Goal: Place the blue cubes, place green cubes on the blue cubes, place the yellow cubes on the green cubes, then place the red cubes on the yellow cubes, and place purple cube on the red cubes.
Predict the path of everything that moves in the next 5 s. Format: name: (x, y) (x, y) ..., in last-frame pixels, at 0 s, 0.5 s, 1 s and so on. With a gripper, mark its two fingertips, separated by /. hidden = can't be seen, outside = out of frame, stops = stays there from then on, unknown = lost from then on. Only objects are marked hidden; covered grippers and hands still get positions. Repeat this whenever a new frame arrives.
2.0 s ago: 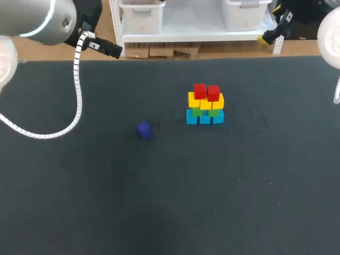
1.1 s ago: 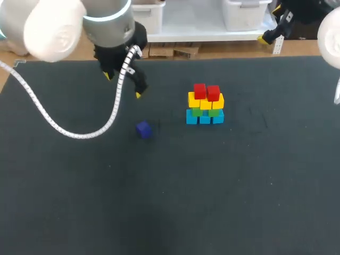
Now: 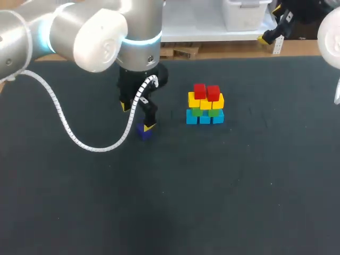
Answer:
purple cube: (144, 130) (144, 130) (144, 130) (144, 130) (144, 130) (143, 129) (144, 129) (150, 118) (158, 100) (165, 81) (184, 81)
robot's left gripper: (127, 109)/(146, 128) (129, 114)/(147, 132) (130, 110)/(148, 127) (130, 108)/(149, 125) (132, 119)/(151, 136) (132, 121)/(148, 135) (139, 127)/(145, 133) (137, 118)/(141, 124) (142, 92)/(145, 99) (161, 74)/(164, 82) (186, 71)/(186, 79)

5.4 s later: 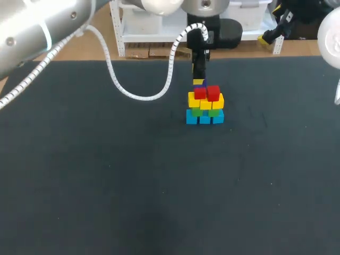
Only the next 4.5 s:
purple cube: (200, 81) (205, 83) (206, 84) stops
robot's left gripper: (197, 73)/(198, 81) (203, 73)/(203, 82) (206, 77)/(206, 85) (205, 79)/(205, 87) (204, 73)/(205, 90) (205, 71)/(206, 92) (205, 74)/(206, 88) (206, 77)/(207, 85) (207, 76)/(207, 87) (196, 65)/(200, 87)

